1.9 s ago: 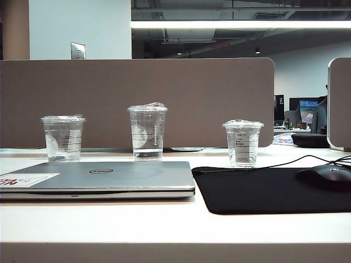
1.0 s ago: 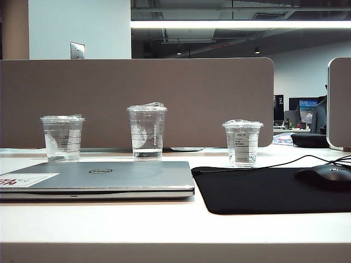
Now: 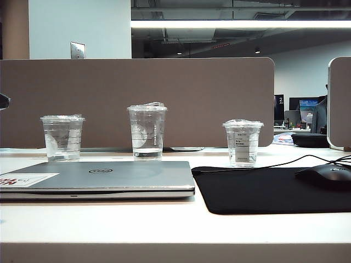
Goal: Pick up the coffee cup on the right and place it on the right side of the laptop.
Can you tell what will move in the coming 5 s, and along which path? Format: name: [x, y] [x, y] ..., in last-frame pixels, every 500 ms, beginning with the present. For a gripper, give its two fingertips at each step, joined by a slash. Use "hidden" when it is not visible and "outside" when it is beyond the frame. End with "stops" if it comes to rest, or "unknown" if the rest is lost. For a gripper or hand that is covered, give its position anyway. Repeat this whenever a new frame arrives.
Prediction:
clear plastic cup with white label: [243, 144] [243, 144] [243, 144] [242, 143] [242, 143] [241, 143] [241, 143] [242, 143] [243, 143] [245, 135] [253, 124]
robot's right gripper: outside [293, 91]/[331, 99] [255, 146]/[282, 148] [239, 147]/[264, 146] [235, 156]/[260, 155] [232, 153]/[258, 152] [230, 154]/[255, 153] [231, 153]/[257, 153] [234, 153]/[255, 153] [235, 146]/[256, 146] [240, 133]/[262, 135]

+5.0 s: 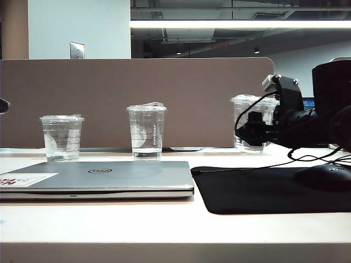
clear plastic cup with white label: [253, 124] [228, 134] [221, 142] [218, 148] stops
robot's left gripper: [1, 105]/[1, 105] [1, 105]/[1, 105] [1, 105]/[1, 105] [1, 105]/[1, 105] [1, 105]/[1, 105] [1, 105]/[1, 105] [1, 105]/[1, 105] outside outside outside outside
robot's right gripper: [239, 133]/[262, 135] [212, 146]/[235, 148] [206, 150]/[229, 152] [204, 160]/[228, 161] [201, 160]/[231, 161] [214, 162]/[247, 163] [239, 143]/[276, 148] [288, 70]/[292, 72] [314, 38]/[315, 39] [309, 31]/[310, 31] [325, 48]/[326, 48]

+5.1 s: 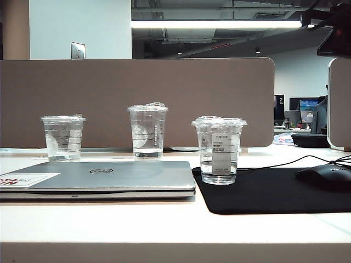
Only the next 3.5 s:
robot's right gripper: [325, 48]/[326, 48] [323, 49]/[324, 49] [350, 33]/outside outside outside outside stops

